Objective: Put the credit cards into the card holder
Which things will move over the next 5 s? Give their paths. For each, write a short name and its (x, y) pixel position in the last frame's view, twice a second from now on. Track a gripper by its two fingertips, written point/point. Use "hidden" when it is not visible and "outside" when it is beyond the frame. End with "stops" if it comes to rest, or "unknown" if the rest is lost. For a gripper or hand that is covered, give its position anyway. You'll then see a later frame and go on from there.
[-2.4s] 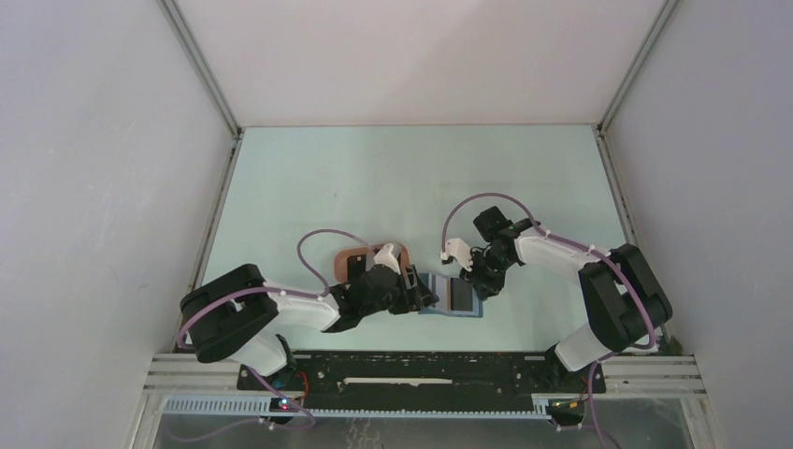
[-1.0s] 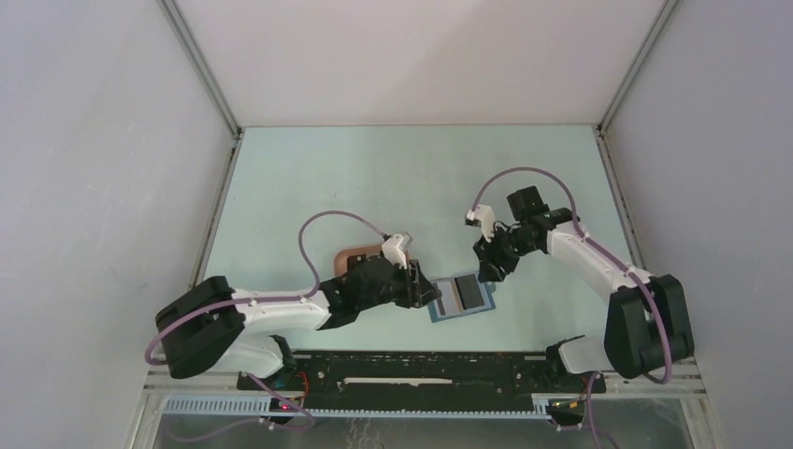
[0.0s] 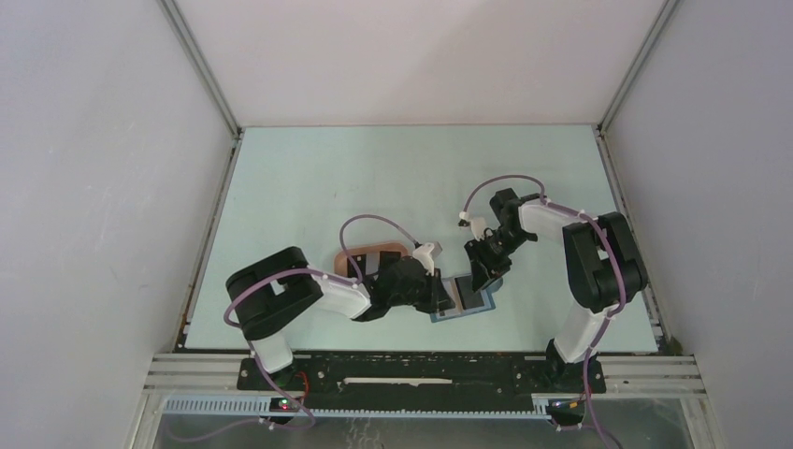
dark grey credit card: (470, 291) (470, 291) (470, 291) (470, 291) (469, 291) (466, 291) (463, 291) (457, 293) (452, 294) (448, 296) (446, 297)
robot's right gripper: (473, 291)/(481, 287) (474, 290)/(482, 287) (476, 288)/(484, 284) (474, 288)/(482, 285) (475, 290)/(482, 288) (471, 287)/(476, 286) (469, 284)/(472, 284) (465, 284)/(468, 286) (459, 287)/(462, 290) (456, 288)/(460, 292) (465, 280)/(469, 283)

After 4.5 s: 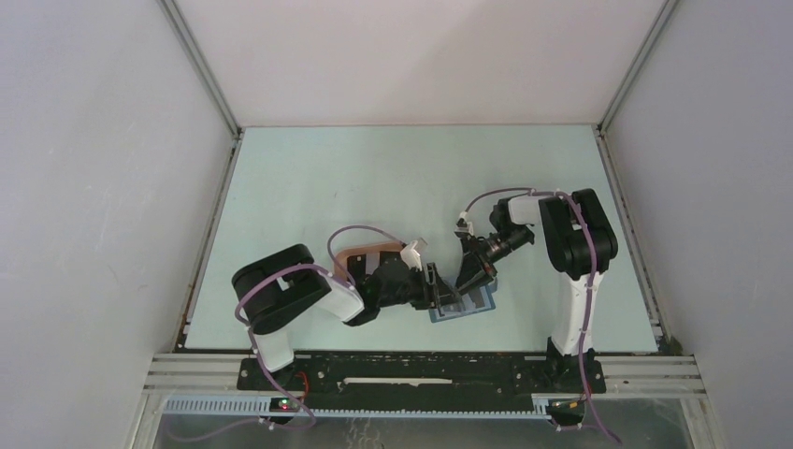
robot's left gripper: (449, 298)/(461, 298) (438, 297)/(448, 296) (407, 279)/(419, 281) (337, 246)/(368, 249) (341, 248)/(370, 247) (362, 252)/(385, 250) (364, 260)/(385, 256) (367, 261)/(387, 257) (378, 265)/(396, 260) (379, 265)/(399, 260) (390, 264)/(405, 258)
robot's right gripper: (456, 288)/(460, 292) (466, 279)/(470, 282) (476, 268)/(479, 261) (467, 255)/(470, 224) (470, 262)/(474, 236) stops

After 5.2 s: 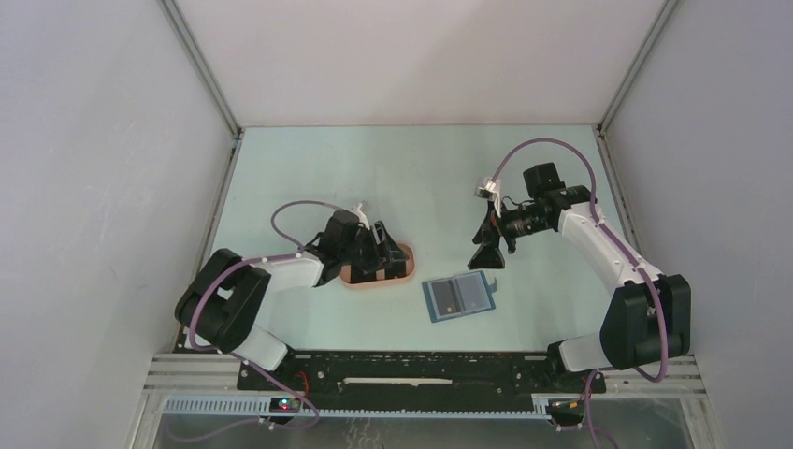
robot's left gripper: (393, 263)/(407, 257) (371, 255)/(389, 251) (328, 249)/(356, 244) (325, 271)/(345, 262) (340, 268)/(344, 267) (346, 271)/(346, 271) (349, 272)/(349, 272) (349, 272)/(349, 272) (347, 271)/(347, 271) (351, 274)/(351, 274) (354, 273)/(354, 273)
robot's right gripper: (469, 264)/(473, 242) (467, 265)/(472, 243) (413, 264)/(422, 244) (367, 249)/(384, 245) (362, 255)/(376, 254) (370, 263)/(387, 263) (362, 265)/(378, 266) (361, 262)/(374, 265) (358, 258)/(368, 262) (356, 272)/(364, 274) (358, 273)/(370, 275)

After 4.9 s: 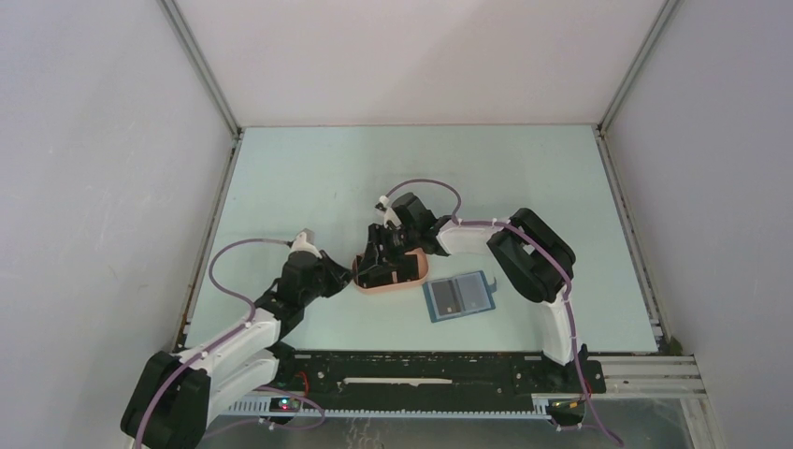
robot's left gripper: (353, 273)/(353, 273) (355, 274)/(356, 273) (359, 282)/(366, 279) (360, 282)/(372, 276) stops
robot's right gripper: (358, 272)/(370, 274) (357, 272)/(372, 274) (360, 268)/(374, 271) (364, 264)/(378, 268) (368, 264)/(380, 268) (374, 264)/(384, 266) (378, 261)/(386, 264) (373, 268)/(383, 270) (369, 271)/(378, 273) (373, 266)/(381, 269) (379, 262)/(386, 265)

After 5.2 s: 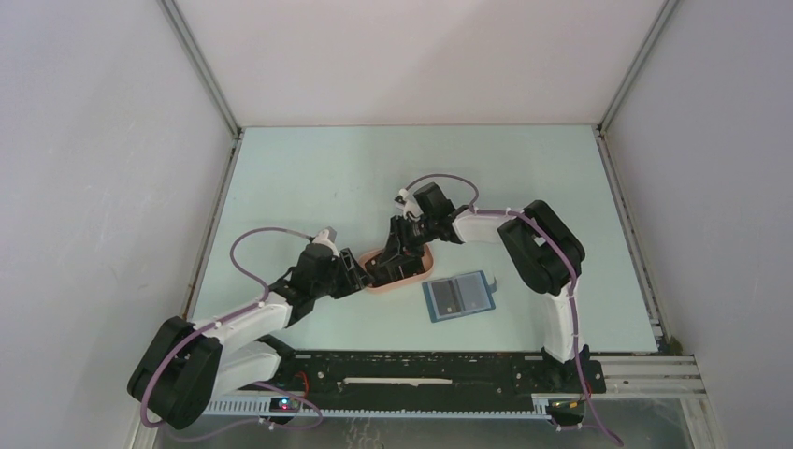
black credit card: (379, 268) (380, 265) (383, 261) (390, 247) (415, 249) (439, 279) (446, 278) (453, 275) (456, 273) (456, 272) (448, 282)
robot's left gripper: (360, 283)/(372, 279) (359, 284)/(372, 279) (358, 284)/(371, 279) (348, 280)/(363, 274) (357, 258)/(370, 258) (396, 270)/(405, 281) (403, 266)/(414, 279) (411, 280)/(423, 289) (447, 274)/(456, 283) (459, 282)/(459, 282) (449, 291)/(449, 291)
robot's right gripper: (380, 262)/(387, 265) (385, 262)/(388, 263) (392, 257)/(392, 257) (394, 245)/(394, 245) (418, 246)/(418, 246) (443, 275)/(443, 275) (445, 270)/(445, 270) (462, 273)/(462, 273) (460, 267)/(460, 267) (461, 267)/(461, 267) (469, 273)/(467, 256)

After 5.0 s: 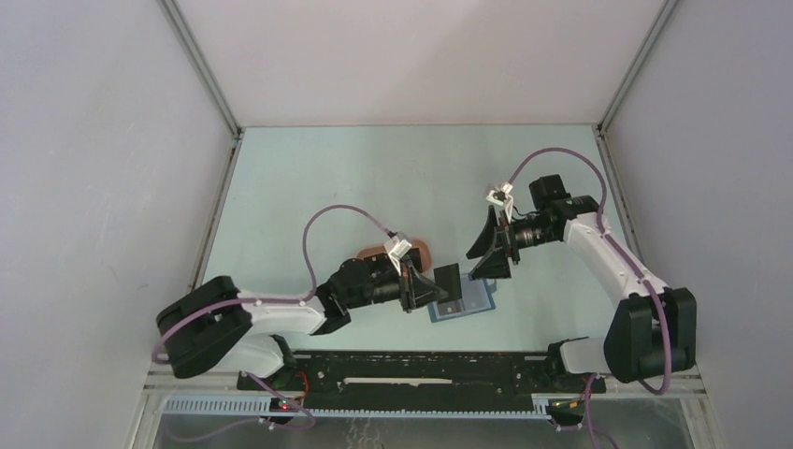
black credit card: (447, 283) (446, 294) (447, 296) (447, 297) (453, 296) (460, 285) (465, 283) (467, 286) (468, 289) (466, 293) (463, 298)
robot's left gripper: (448, 293)/(448, 293) (442, 303)/(442, 303) (442, 305)/(442, 305) (443, 304)/(443, 304) (429, 287)/(437, 299) (417, 288)/(428, 297) (436, 302)/(438, 303) (445, 302)/(445, 303) (435, 305)/(435, 305) stops
robot's right gripper: (469, 274)/(467, 256) (466, 288)/(460, 263) (460, 287)/(457, 274) (457, 285)/(457, 285) (465, 285)/(465, 285) (471, 273)/(471, 273) (478, 272)/(478, 272) (479, 274)/(479, 274) (478, 277)/(478, 277) (475, 282)/(475, 282) (471, 284)/(471, 284)

